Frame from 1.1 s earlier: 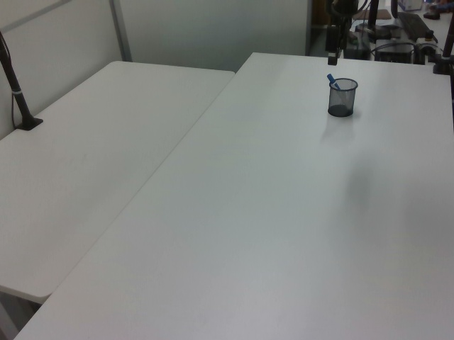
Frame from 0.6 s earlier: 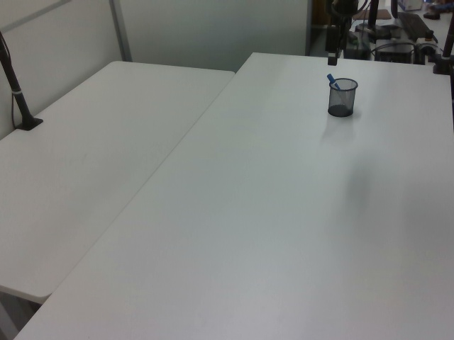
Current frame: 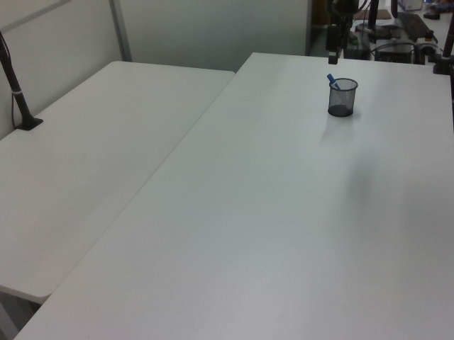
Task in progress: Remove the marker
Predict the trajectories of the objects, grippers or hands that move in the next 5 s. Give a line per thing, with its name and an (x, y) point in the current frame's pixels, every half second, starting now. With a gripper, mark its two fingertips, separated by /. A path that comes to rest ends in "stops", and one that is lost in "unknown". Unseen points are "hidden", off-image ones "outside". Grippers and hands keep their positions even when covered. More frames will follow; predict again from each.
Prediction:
blue and white marker: (340, 91) (340, 91) (340, 91) (340, 91) (340, 91) (340, 81) (341, 63) (342, 75) (336, 118) (332, 143) (327, 164)
gripper: (343, 49)/(333, 63) (346, 45)/(340, 59) (339, 54)/(332, 68) (334, 67)/(327, 80) (329, 80)/(328, 83) (328, 78)/(327, 81) (329, 49)/(327, 52) (329, 62)/(327, 64) (319, 107)/(318, 109) (317, 125)/(315, 131) (308, 100)/(302, 114)

